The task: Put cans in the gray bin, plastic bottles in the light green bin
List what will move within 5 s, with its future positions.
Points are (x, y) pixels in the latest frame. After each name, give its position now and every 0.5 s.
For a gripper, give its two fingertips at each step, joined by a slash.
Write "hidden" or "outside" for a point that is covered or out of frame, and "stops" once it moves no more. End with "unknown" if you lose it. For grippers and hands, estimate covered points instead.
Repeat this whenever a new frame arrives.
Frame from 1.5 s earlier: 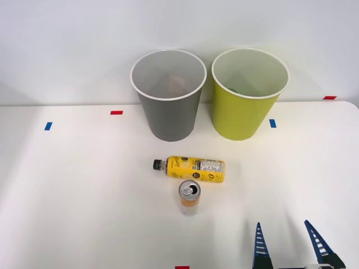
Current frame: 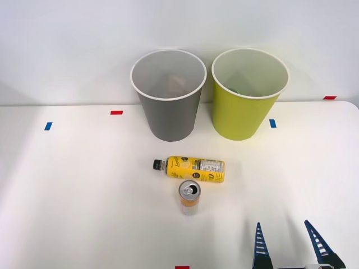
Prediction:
robot's right gripper: (261, 225)/(305, 223) (261, 225)/(305, 223) (261, 225)/(305, 223) (261, 225)/(305, 223) (261, 225)/(305, 223) (253, 232)/(296, 227) (236, 240)/(274, 223) (211, 238)/(246, 214) (197, 227)/(230, 200) (183, 214)/(214, 187) (170, 203)/(201, 179)

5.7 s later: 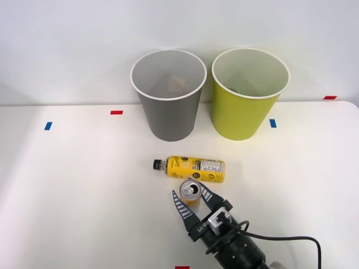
orange and pink can: (190, 197) (199, 196) (209, 196) (220, 180) (228, 155) (224, 112) (207, 69) (185, 47) (173, 37) (167, 62) (167, 95)
robot's right gripper: (176, 190)/(187, 182) (185, 184)/(186, 183) (199, 186)/(199, 186) (210, 173)/(211, 173) (218, 146)/(219, 146) (208, 94)/(209, 93) (194, 53)/(195, 52) (173, 30)/(174, 30) (164, 28)/(165, 27) (148, 31)/(177, 20) (159, 54)/(199, 38)

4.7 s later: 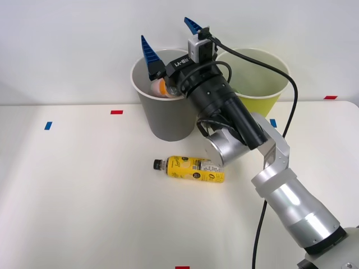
orange and pink can: (166, 88) (168, 101) hidden hidden hidden hidden hidden hidden hidden hidden hidden
robot's right gripper: (146, 38)/(185, 22) (174, 74)/(215, 56) (203, 122)/(243, 104) (232, 167)/(272, 154) (243, 196)/(283, 186) (249, 205)/(289, 196) (248, 207)/(287, 200) (252, 222)/(295, 213) (258, 243)/(304, 236) (258, 248)/(304, 242) (258, 249)/(304, 244)

